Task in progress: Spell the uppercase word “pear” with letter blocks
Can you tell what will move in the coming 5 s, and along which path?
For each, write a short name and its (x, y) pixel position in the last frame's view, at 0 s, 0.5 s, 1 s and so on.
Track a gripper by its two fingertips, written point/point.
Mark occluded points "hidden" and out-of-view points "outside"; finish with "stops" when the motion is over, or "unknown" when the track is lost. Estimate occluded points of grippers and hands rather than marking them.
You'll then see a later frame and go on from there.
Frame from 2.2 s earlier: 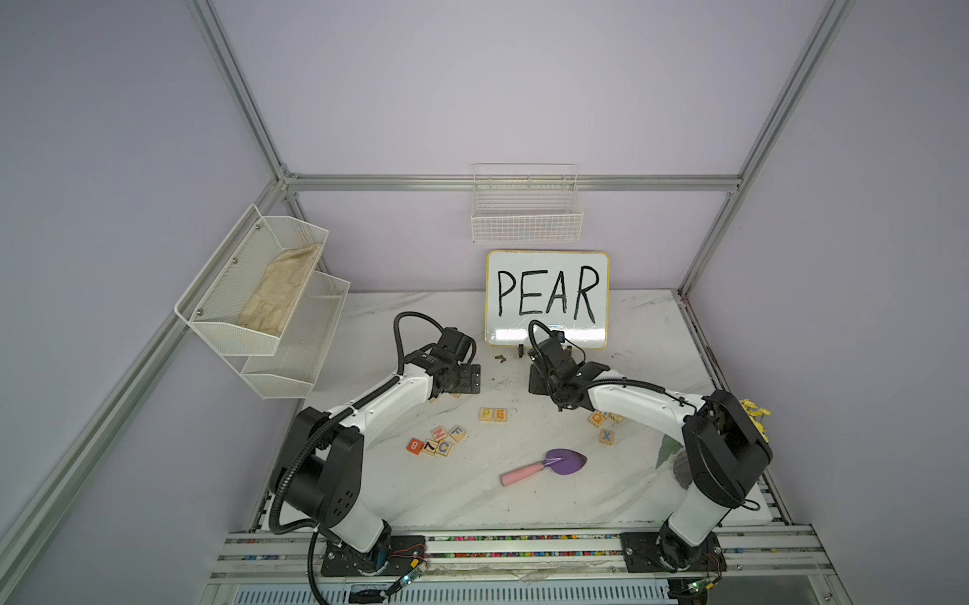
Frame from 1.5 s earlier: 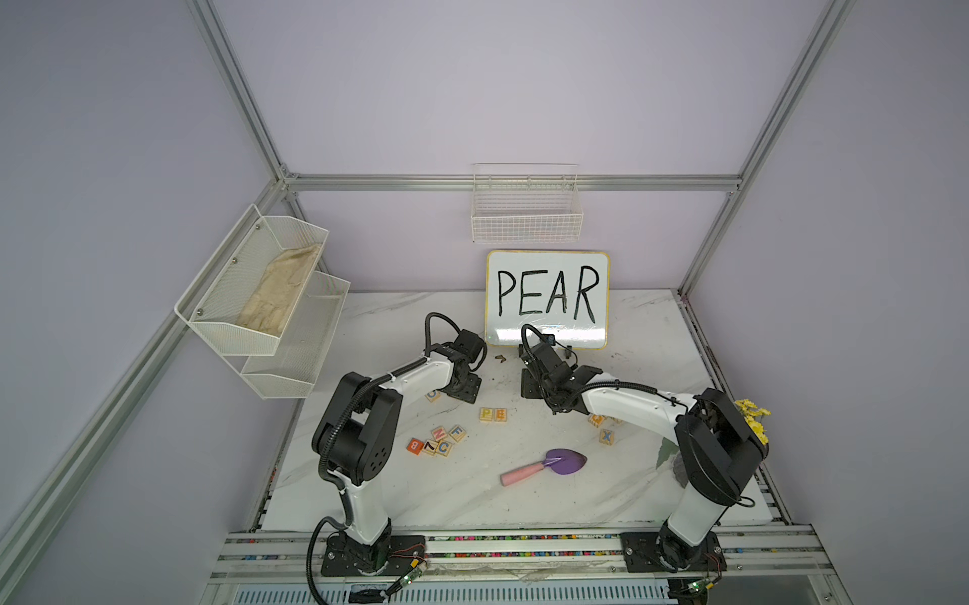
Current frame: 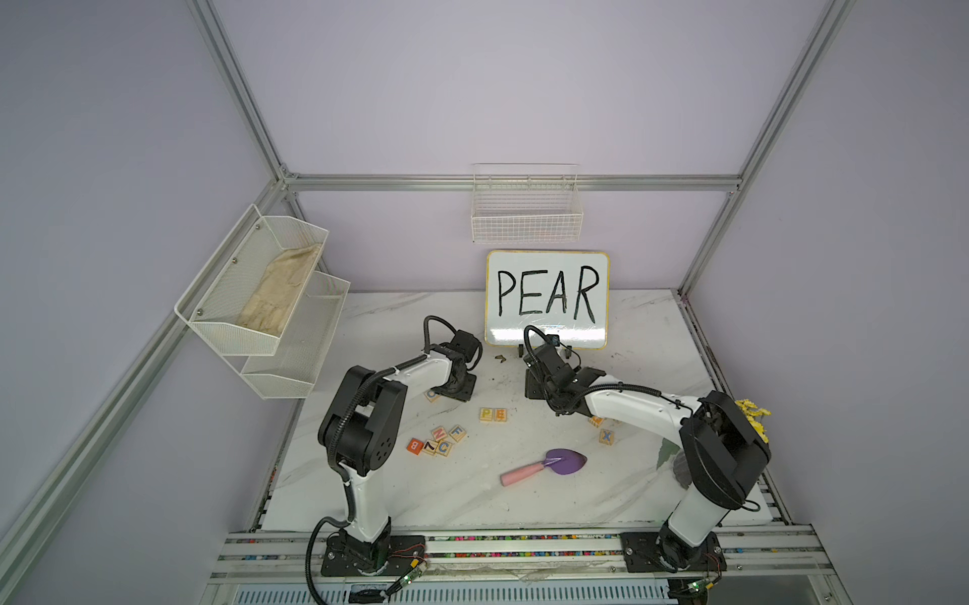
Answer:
robot's left gripper: (450, 390)/(463, 394) (451, 390)/(461, 392) (470, 382)/(480, 384) (507, 403)/(518, 403) (513, 418)/(524, 419) stops
robot's right gripper: (529, 379)/(553, 380) (534, 380)/(558, 381) (532, 381)/(562, 378) (545, 392)/(578, 381) (554, 402)/(588, 391) (542, 420)/(570, 400) stops

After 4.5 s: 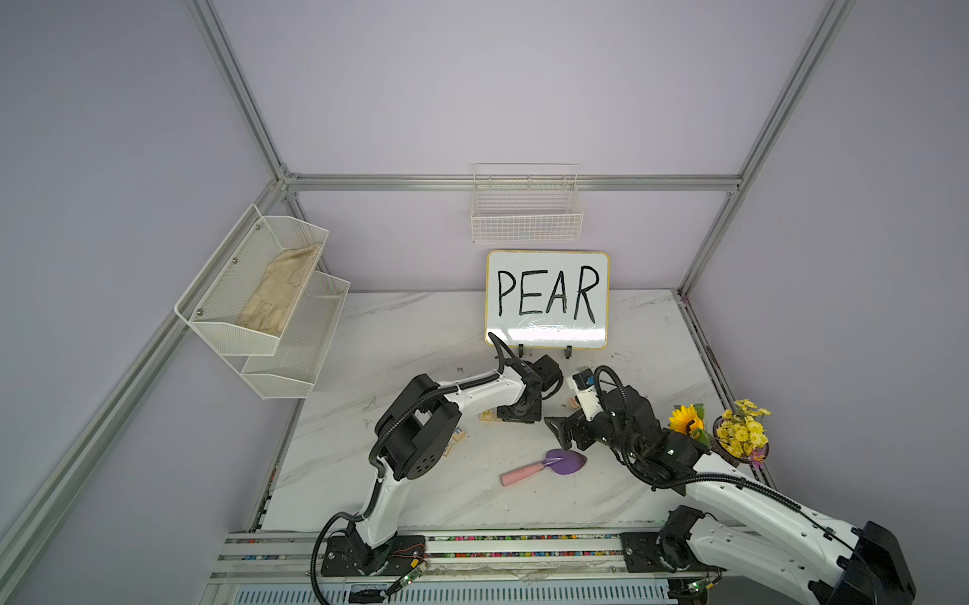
robot's left gripper: (512, 416)/(524, 417) (512, 417)/(524, 417) (510, 417)/(526, 418) (510, 417)/(527, 419) (512, 393)/(540, 396) (493, 358)/(533, 361) (469, 363)/(507, 365) (469, 367)/(507, 370) (470, 365)/(508, 369) (480, 371)/(516, 377) (480, 371)/(516, 377)
robot's right gripper: (545, 420)/(574, 399) (546, 420)/(575, 400) (546, 421)/(575, 400) (547, 420)/(576, 399) (558, 403)/(592, 389) (558, 374)/(596, 367) (559, 370)/(596, 375) (583, 381)/(611, 393) (589, 392)/(612, 404) (593, 400)/(614, 412) (594, 401)/(613, 410)

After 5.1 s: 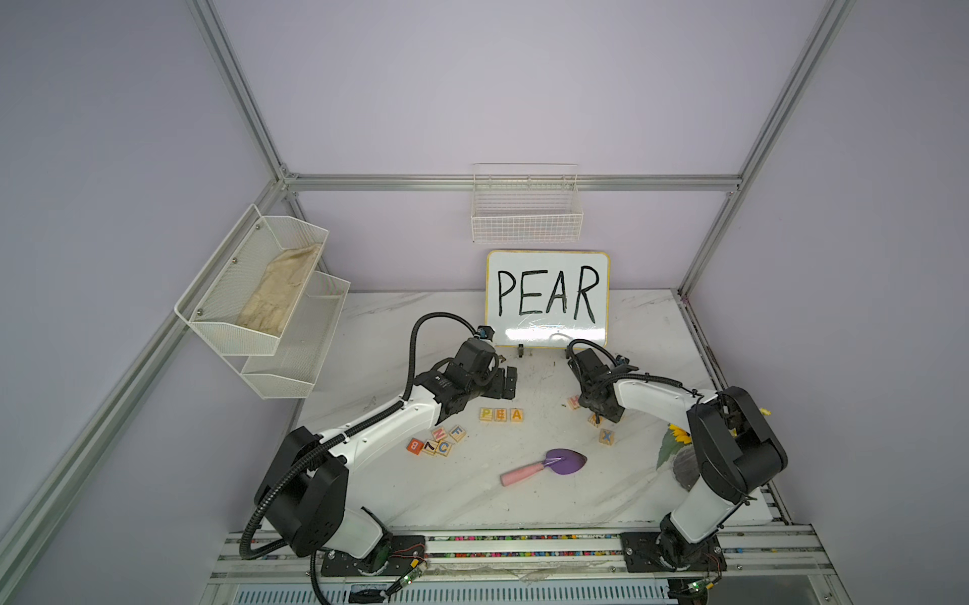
robot's left gripper: (480, 371)/(516, 377) (480, 371)/(516, 377) (480, 372)/(516, 377) (480, 372)/(516, 377) (480, 372)/(516, 378) (481, 372)/(517, 379) (482, 373)/(518, 379) (486, 374)/(521, 379) (472, 382)/(506, 381) (466, 384)/(500, 381) (463, 383)/(497, 380)
robot's right gripper: (594, 399)/(613, 409) (590, 397)/(610, 406) (592, 399)/(611, 408) (594, 402)/(613, 411) (595, 406)/(611, 414) (599, 408)/(610, 414) (600, 394)/(611, 399) (549, 392)/(561, 393) (532, 412)/(544, 412) (526, 416)/(537, 416) (523, 414)/(534, 414)

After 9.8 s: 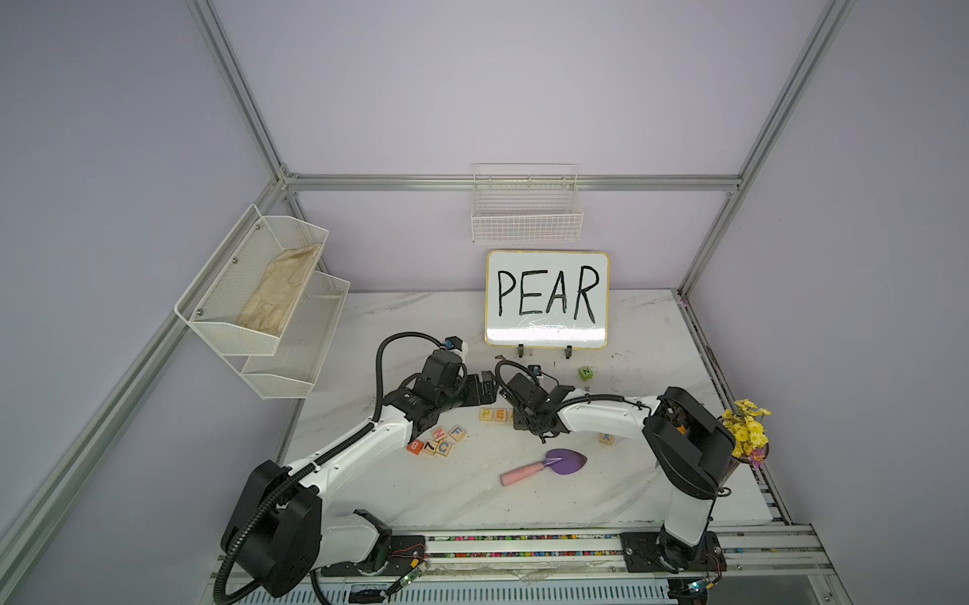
robot's left gripper: (464, 385)/(498, 382) (465, 387)/(498, 383) (464, 386)/(498, 383) (464, 387)/(498, 383) (464, 387)/(497, 383) (464, 387)/(497, 383) (458, 388)/(492, 383) (415, 354)/(453, 348) (356, 345)/(397, 334) (357, 377)/(396, 368) (366, 380)/(403, 375)
robot's right gripper: (522, 415)/(535, 415) (522, 415)/(535, 415) (523, 415)/(535, 414) (521, 414)/(533, 413) (521, 413)/(535, 413) (520, 411)/(536, 411) (513, 390)/(543, 388) (586, 341)/(625, 343) (662, 361)/(701, 375) (651, 380)/(689, 390) (633, 376)/(669, 381)

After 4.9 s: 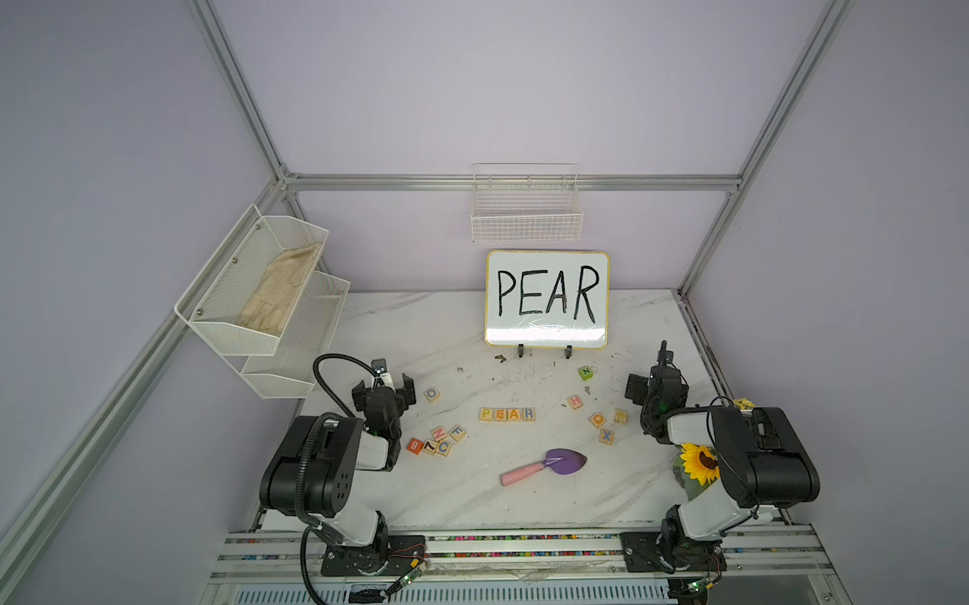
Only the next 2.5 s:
robot's right gripper: (636, 378)/(672, 385) (621, 378)/(657, 379) (607, 381)/(639, 381) (610, 372)/(643, 373) stops

